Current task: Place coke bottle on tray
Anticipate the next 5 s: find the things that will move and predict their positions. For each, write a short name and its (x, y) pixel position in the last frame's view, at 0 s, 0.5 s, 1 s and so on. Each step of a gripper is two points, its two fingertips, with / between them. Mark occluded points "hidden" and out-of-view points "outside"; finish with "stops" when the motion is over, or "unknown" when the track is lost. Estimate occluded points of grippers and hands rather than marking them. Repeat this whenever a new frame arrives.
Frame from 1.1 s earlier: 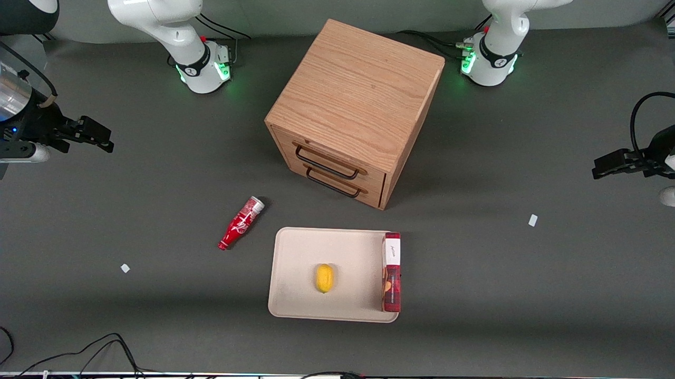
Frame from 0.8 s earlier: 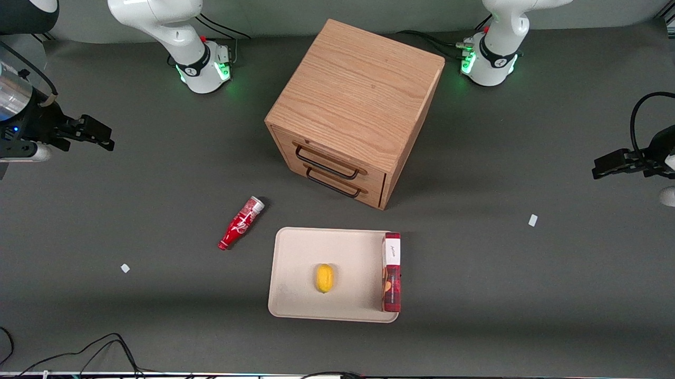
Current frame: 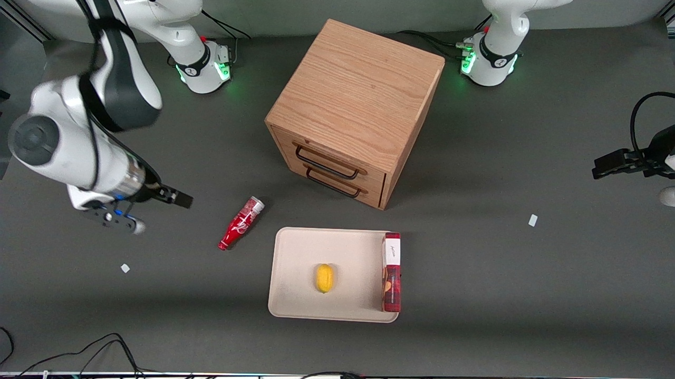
red coke bottle: (242, 222) (242, 222) (242, 222) (242, 222) (242, 223) (222, 235) (235, 257) (272, 273) (285, 276) stops
gripper: (158, 193)/(189, 204) (210, 216)/(233, 231) (223, 216)/(244, 231) (230, 219)/(247, 232) (235, 224)/(247, 233) (208, 237)/(225, 243) (228, 262)/(248, 261) (269, 284)/(287, 281) (279, 281)/(295, 279) (280, 281)/(296, 280) (275, 282)/(302, 279)

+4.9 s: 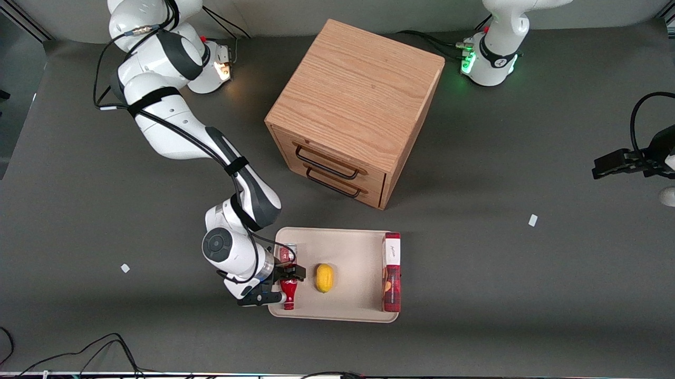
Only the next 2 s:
gripper: (275, 282)/(301, 279) (271, 286)/(299, 283) (223, 275)/(256, 273) (149, 220)/(185, 223) (110, 154)/(147, 157)

